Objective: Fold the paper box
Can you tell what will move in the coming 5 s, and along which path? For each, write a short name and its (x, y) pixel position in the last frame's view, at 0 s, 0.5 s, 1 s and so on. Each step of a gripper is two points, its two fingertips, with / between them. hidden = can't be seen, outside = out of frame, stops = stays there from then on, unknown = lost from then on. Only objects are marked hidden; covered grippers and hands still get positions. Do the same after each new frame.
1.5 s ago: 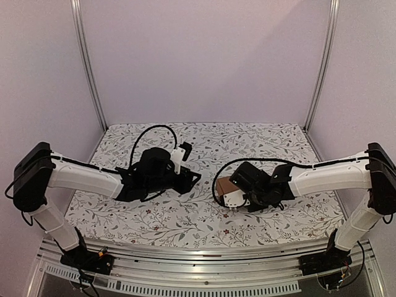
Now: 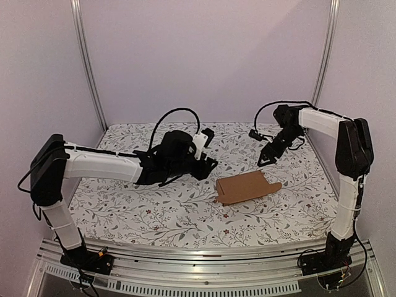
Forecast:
brown paper box: (246, 187) (244, 197) (243, 203) (245, 202) (250, 199) (253, 195) (248, 198) (240, 203) (238, 205) (242, 205) (243, 203)
robot's left gripper: (207, 158)/(217, 165) (209, 172)/(218, 174) (184, 176)/(194, 177) (201, 205)/(212, 198) (229, 221)/(233, 215) (234, 207)/(238, 199) (237, 203)/(240, 198) (209, 178)/(214, 174) (200, 187)/(210, 182) (216, 206)/(224, 199) (225, 207)/(228, 203)
robot's right gripper: (259, 165)/(263, 160) (252, 176)/(256, 174) (265, 195)/(269, 195) (264, 177)/(270, 172) (261, 181)/(267, 177) (260, 186)/(266, 182) (254, 192)/(259, 188) (252, 194)/(256, 192) (257, 188)/(263, 185) (257, 194)/(262, 192) (255, 196)/(260, 195)

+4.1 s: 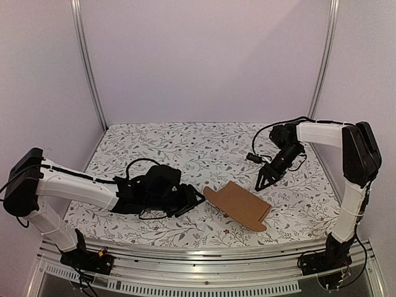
brown paper box: (238, 205) (244, 204) (243, 203) (240, 201) (228, 189) (211, 172) (206, 171) (210, 184) (215, 197) (216, 203) (215, 204)
robot's left gripper: (195, 205)/(205, 198) (219, 209)/(226, 202) (224, 205)/(226, 202) (221, 201)/(222, 199) (209, 181)/(210, 180) (193, 158)/(193, 158) (220, 171)/(221, 171) (223, 207)/(224, 211) (209, 216)/(212, 229) (170, 186)/(182, 192) (171, 178)/(182, 180)
robot's right gripper: (257, 190)/(262, 187) (257, 196)/(262, 194) (255, 197)/(259, 196) (254, 198)/(258, 197) (255, 197)/(259, 197) (267, 187)/(270, 188) (270, 183)/(274, 184) (273, 179)/(276, 181) (273, 178)/(277, 179) (252, 180)/(256, 173) (237, 202)/(239, 192)

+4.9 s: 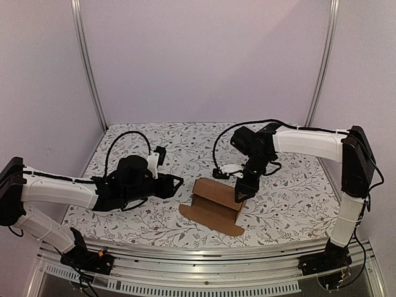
brown paper box: (215, 204) (211, 205) (212, 204) (216, 202) (217, 202) (217, 201) (219, 200) (222, 198) (226, 199) (230, 201) (234, 201)
robot's left gripper: (171, 178)/(182, 180) (167, 186)/(177, 186) (195, 183)/(195, 183) (203, 189)/(203, 189) (204, 189)/(204, 189) (195, 185)/(199, 186) (162, 190)/(170, 191) (156, 193)/(163, 194) (155, 198)/(162, 199) (177, 207)/(187, 204) (195, 208)/(201, 206)
robot's right gripper: (237, 202)/(239, 192) (230, 212)/(229, 201) (233, 210)/(232, 198) (237, 208)/(236, 196) (228, 186)/(231, 172) (232, 196)/(235, 185) (232, 194)/(237, 175) (228, 200)/(231, 179) (229, 201)/(231, 182) (240, 204)/(242, 185) (241, 203)/(245, 185)

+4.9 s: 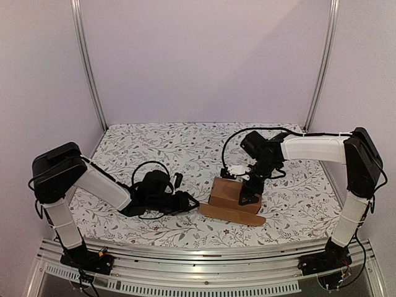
robot's left gripper: (192, 207)/(199, 205) (201, 209)/(204, 207) (205, 207)/(206, 206) (209, 208)/(210, 208) (213, 213)/(217, 216) (185, 191)/(191, 194) (182, 199)/(184, 199) (195, 201)/(196, 202) (203, 201)/(203, 202) (206, 205)/(206, 205) (209, 210)/(209, 210)

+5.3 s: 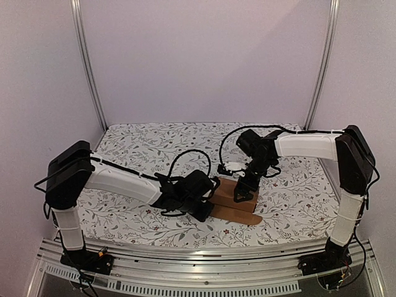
brown paper box: (231, 200) (233, 202) (232, 203) (214, 203) (209, 203) (207, 203) (207, 203) (208, 202) (207, 202) (207, 199) (209, 194)
robot's left gripper: (208, 210)/(208, 210) (217, 168)/(223, 173) (221, 175)/(226, 178) (198, 183)/(203, 185) (195, 167)/(212, 184) (208, 179)/(215, 199) (210, 185)/(215, 202) (210, 184)/(216, 202) (210, 187)/(215, 205) (206, 181)/(214, 197) (207, 177)/(217, 192)
robot's right gripper: (237, 201)/(242, 184) (252, 187)/(259, 167) (260, 194)/(267, 192) (229, 188)/(234, 188) (244, 190)/(250, 188) (254, 191)/(259, 189) (254, 192)/(259, 190) (251, 199)/(256, 197) (249, 204)/(254, 202) (248, 207)/(254, 206) (245, 203)/(249, 204)

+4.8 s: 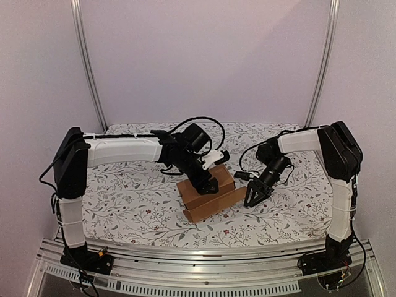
robot's left gripper: (207, 176)/(217, 192) (208, 177)/(218, 191) (208, 177)/(219, 191) (206, 179)/(218, 192) (208, 181)/(221, 192) (209, 180)/(222, 191) (210, 180)/(223, 192) stops
robot's right gripper: (246, 205)/(251, 206) (244, 199)/(247, 200) (244, 194)/(247, 194) (242, 192)/(243, 191) (242, 196)/(244, 193) (245, 188)/(247, 186) (251, 190)/(254, 189) (252, 188)/(255, 188) (254, 189)/(257, 188) (245, 192)/(248, 191) (244, 195)/(248, 194)

